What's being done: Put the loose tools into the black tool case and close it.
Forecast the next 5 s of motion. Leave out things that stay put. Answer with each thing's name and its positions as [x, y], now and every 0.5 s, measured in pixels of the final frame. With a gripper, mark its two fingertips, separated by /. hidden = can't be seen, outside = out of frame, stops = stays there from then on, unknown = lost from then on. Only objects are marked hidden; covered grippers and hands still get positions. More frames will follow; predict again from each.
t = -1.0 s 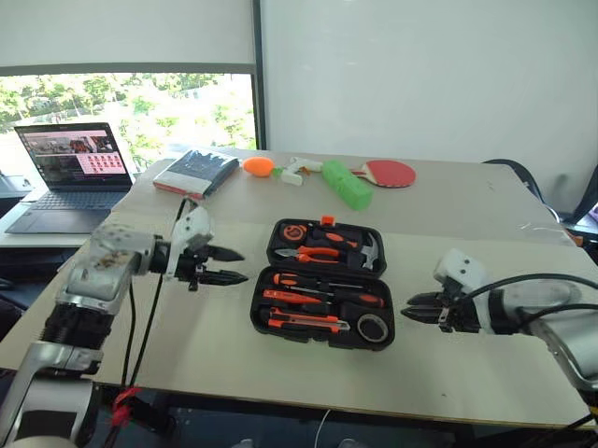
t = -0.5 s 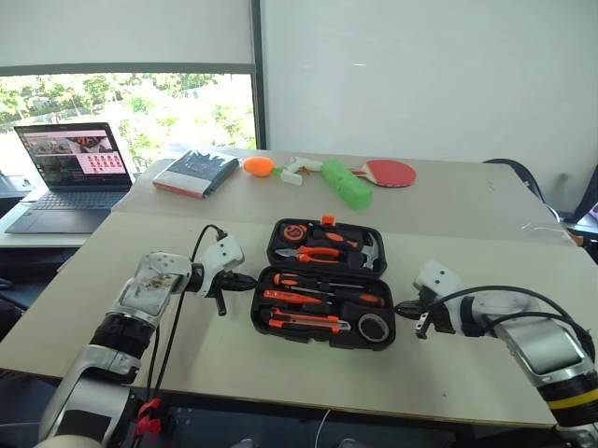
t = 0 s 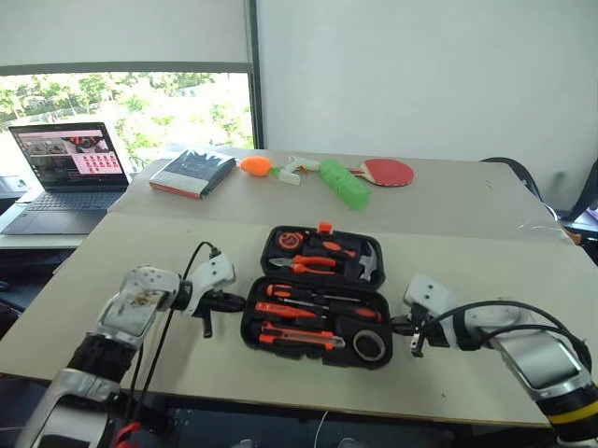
black tool case: [319, 297] [318, 314] [318, 314] [318, 314] [318, 314] [315, 310] [318, 304] [327, 289] [329, 287] [326, 297] [322, 317]
left gripper: [244, 307]/[246, 302] [240, 326]/[243, 320] [237, 271]/[216, 260] [255, 274]/[258, 271] [263, 278]/[266, 275] [257, 274]/[259, 270] [256, 272]/[259, 268] [262, 263]/[264, 256] [263, 260]/[264, 252] [264, 269]/[258, 259] [253, 285]/[245, 264]
right gripper: [390, 328]/[391, 322] [393, 346]/[394, 340] [399, 313]/[420, 288] [379, 288]/[381, 283] [372, 291]/[373, 285] [377, 289]/[378, 283] [379, 284]/[381, 279] [390, 274]/[393, 269] [395, 279]/[398, 273] [389, 294]/[399, 287] [384, 338]/[395, 318]

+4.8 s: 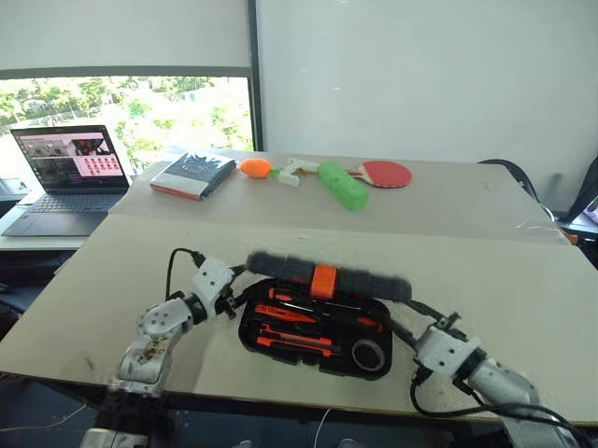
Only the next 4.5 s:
black tool case: [322, 315] [322, 322] [321, 328] [324, 325] [327, 322] [330, 319] [330, 319] [327, 317] [324, 315] [321, 313]
left gripper: [256, 289]/[248, 266] [248, 279]/[240, 260] [252, 264]/[249, 256] [278, 278]/[278, 271] [304, 291]/[307, 286] [335, 316]/[340, 313] [335, 315]/[339, 311] [313, 310]/[315, 300] [286, 305]/[286, 286] [259, 300]/[256, 272]
right gripper: [384, 316]/[400, 298] [384, 370]/[388, 350] [371, 401]/[373, 391] [373, 396]/[374, 387] [374, 390]/[375, 384] [370, 377]/[372, 373] [355, 366]/[357, 362] [369, 355]/[374, 341] [390, 344]/[398, 317] [411, 332]/[422, 293]

